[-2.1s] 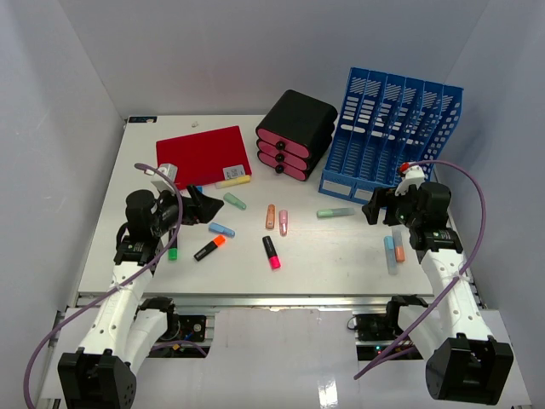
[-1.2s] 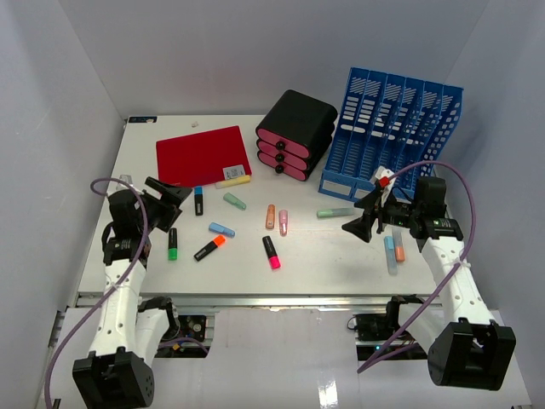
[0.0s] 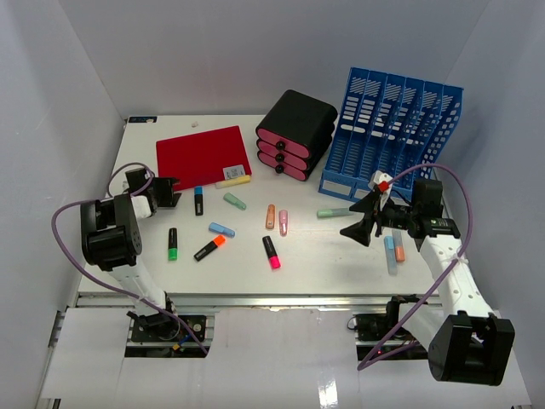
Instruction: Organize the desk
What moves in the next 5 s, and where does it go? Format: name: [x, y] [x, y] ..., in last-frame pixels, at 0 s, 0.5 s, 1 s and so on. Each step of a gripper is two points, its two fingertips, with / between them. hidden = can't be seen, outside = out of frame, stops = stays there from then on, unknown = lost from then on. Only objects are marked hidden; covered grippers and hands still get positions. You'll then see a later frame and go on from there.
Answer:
red plastic folder: [203, 158] [203, 158] [203, 157] [204, 157] [205, 157] [207, 157] [207, 160] [204, 161] [204, 147] [228, 101] [321, 57]
robot's left gripper: [178, 193]/[177, 180] [180, 189]/[179, 186] [178, 182]/[178, 182] [179, 181]/[179, 180] [180, 178]/[180, 177] [181, 179]/[181, 178] [180, 179]/[180, 178] [171, 183]/[170, 165] [154, 171]/[160, 151] [161, 184]/[166, 164] [201, 183]/[211, 171]
robot's right gripper: [340, 230]/[349, 209] [339, 233]/[347, 211] [303, 235]/[303, 207] [229, 199]/[228, 173] [212, 194]/[209, 170] [198, 182]/[194, 163] [196, 177]/[195, 171] [197, 179]/[197, 176] [194, 154]/[195, 150] [220, 90]/[222, 86] [335, 55]/[339, 52]

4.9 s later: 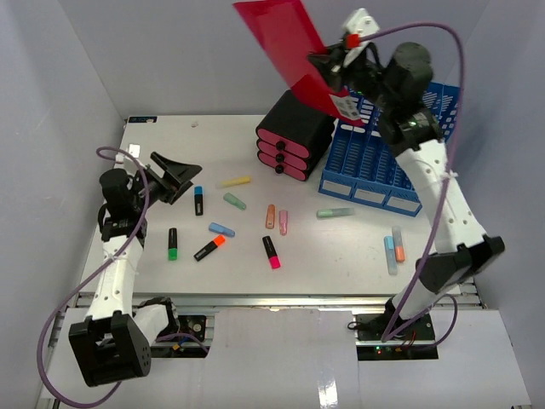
red plastic folder: [297, 60] [387, 51] [403, 61] [413, 64] [406, 81] [397, 111] [393, 121] [387, 128] [388, 127] [383, 123] [384, 122]
robot's left gripper: [191, 181]/[200, 167] [208, 189]/[219, 181] [208, 198]/[221, 193] [208, 200]/[221, 195] [208, 203]/[221, 198] [209, 208]/[222, 202] [209, 211]/[222, 205] [209, 212]/[222, 207] stops
robot's right gripper: [308, 55]/[311, 51] [398, 51]/[404, 48] [410, 62]/[416, 60] [419, 57]/[425, 56] [404, 81]/[409, 80] [395, 108]/[399, 108] [391, 118]/[399, 117] [382, 120]/[401, 117] [383, 92]/[400, 91] [388, 97]/[399, 97] [390, 88]/[402, 88]

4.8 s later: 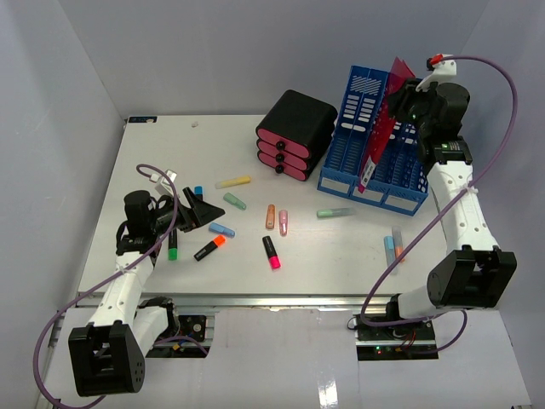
red plastic folder: [383, 124] [385, 118] [387, 110] [386, 107] [384, 117] [385, 123] [386, 127] stops
pink drawer with black knob: [294, 130] [294, 130] [294, 130] [294, 130] [294, 130] [294, 130] [294, 130] [294, 130] [294, 128] [294, 130] [289, 141]
robot's left gripper: [211, 215]/[223, 211] [211, 215]/[223, 211] [211, 216]/[223, 211] [211, 216]/[223, 211] [211, 216]/[224, 211] [217, 213]/[228, 208] [247, 201]/[258, 196] [266, 158]/[275, 149] [278, 145]/[285, 138] [281, 144]/[285, 140] [272, 162]/[277, 158]
robot's right gripper: [388, 96]/[399, 97] [390, 83]/[402, 81] [383, 95]/[395, 92] [382, 91]/[394, 87] [377, 110]/[389, 106] [373, 113]/[401, 105] [351, 174]/[366, 145] [339, 228]/[349, 207] [343, 228]/[354, 208] stops

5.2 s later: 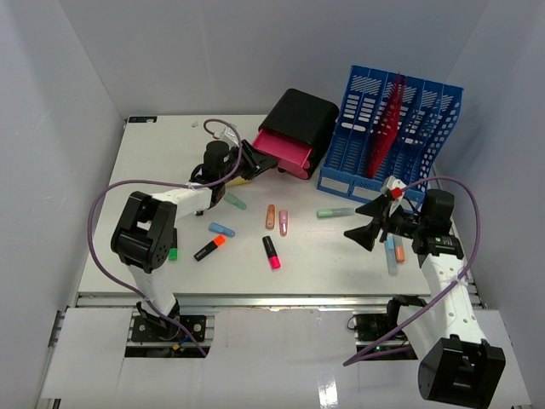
pink drawer with black knob: [286, 146] [284, 149] [281, 154] [279, 156] stops
long pastel green highlighter: [336, 212] [336, 212] [336, 212] [336, 212] [336, 216] [326, 201] [282, 151] [279, 158] [268, 172] stops
robot's left gripper: [272, 164]/[276, 160] [269, 169]/[277, 164] [264, 176]/[276, 169] [242, 180]/[257, 178] [215, 203]/[233, 203] [212, 226]/[229, 220] [205, 241]/[221, 228] [205, 235]/[221, 221] [216, 203]/[228, 186] [225, 191]/[231, 175] [227, 187]/[231, 172]
robot's right gripper: [344, 231]/[355, 210] [342, 243]/[349, 216] [338, 250]/[334, 222] [331, 226]/[328, 203] [331, 223]/[329, 211] [323, 210]/[323, 203] [270, 145]/[273, 138] [273, 151]/[283, 137] [283, 165]/[293, 143] [327, 223]/[334, 201] [334, 224]/[340, 200]

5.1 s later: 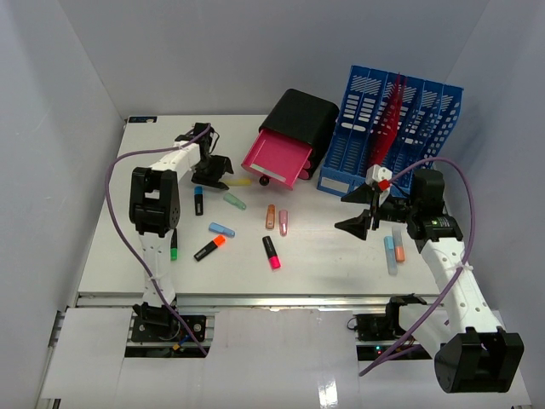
long pastel yellow highlighter: [233, 181] [232, 181] [218, 170] [251, 156] [272, 154] [269, 166] stops
robot's left gripper: [227, 188]/[231, 174] [228, 185]/[230, 178] [211, 171]/[214, 165] [236, 136]/[240, 130] [264, 151]/[268, 145] [265, 150]/[276, 134] [232, 155]/[251, 144] [202, 215]/[225, 206] [206, 233]/[227, 222] [214, 236]/[233, 226] [217, 234]/[236, 226]
robot's right gripper: [334, 223]/[340, 199] [336, 223]/[342, 198] [337, 223]/[344, 199] [340, 222]/[346, 198] [340, 222]/[347, 198] [340, 223]/[347, 199] [339, 230]/[344, 205] [333, 234]/[337, 209] [334, 232]/[339, 208] [346, 226]/[358, 208] [379, 247]/[398, 239]

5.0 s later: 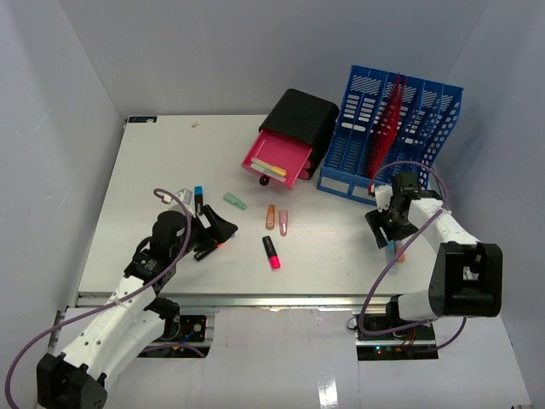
long pastel orange highlighter: [399, 244] [399, 244] [398, 244] [398, 244] [397, 245] [396, 243] [395, 237] [337, 188] [289, 157] [278, 161] [278, 163]
robot's left gripper: [217, 234]/[236, 226] [217, 233]/[236, 227] [217, 234]/[237, 229] [218, 234]/[237, 229] [218, 234]/[237, 230] [218, 234]/[237, 229] [218, 234]/[237, 230] [220, 234]/[238, 230] [223, 235]/[239, 232] [225, 239]/[242, 235] [225, 237]/[243, 234]
robot's right gripper: [379, 247]/[398, 239] [396, 234]/[411, 229] [393, 236]/[408, 231] [393, 241]/[407, 236] [393, 245]/[407, 239] [389, 247]/[401, 243] [389, 242]/[395, 239] [350, 187]/[354, 181] [282, 157]/[284, 150] [279, 162]/[287, 146] [360, 231]/[377, 212]

